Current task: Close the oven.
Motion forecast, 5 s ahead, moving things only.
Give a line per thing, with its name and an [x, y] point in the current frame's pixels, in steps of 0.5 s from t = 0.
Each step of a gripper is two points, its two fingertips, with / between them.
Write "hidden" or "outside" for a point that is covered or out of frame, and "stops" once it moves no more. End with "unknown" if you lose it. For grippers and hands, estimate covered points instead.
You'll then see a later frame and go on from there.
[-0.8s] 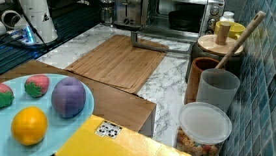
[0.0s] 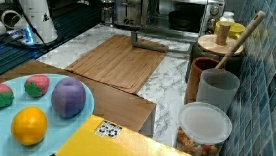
glass oven door: [165, 40] [165, 40] [165, 40] [165, 40] [165, 40] [165, 40] [165, 40] [165, 39] [165, 39] [166, 35] [167, 30]
robot gripper: outside outside outside outside outside [151, 48]/[154, 49] [152, 47]/[155, 48] [153, 46]/[156, 46] [153, 45]/[156, 46] [154, 39]/[157, 40] [158, 30]/[161, 30]

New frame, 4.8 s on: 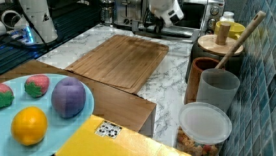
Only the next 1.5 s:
glass oven door: [166, 32] [168, 27] [169, 23] [170, 21]
robot gripper: [156, 33]/[159, 34] [162, 25]/[165, 26] [166, 19]/[169, 20] [167, 17]/[170, 17]

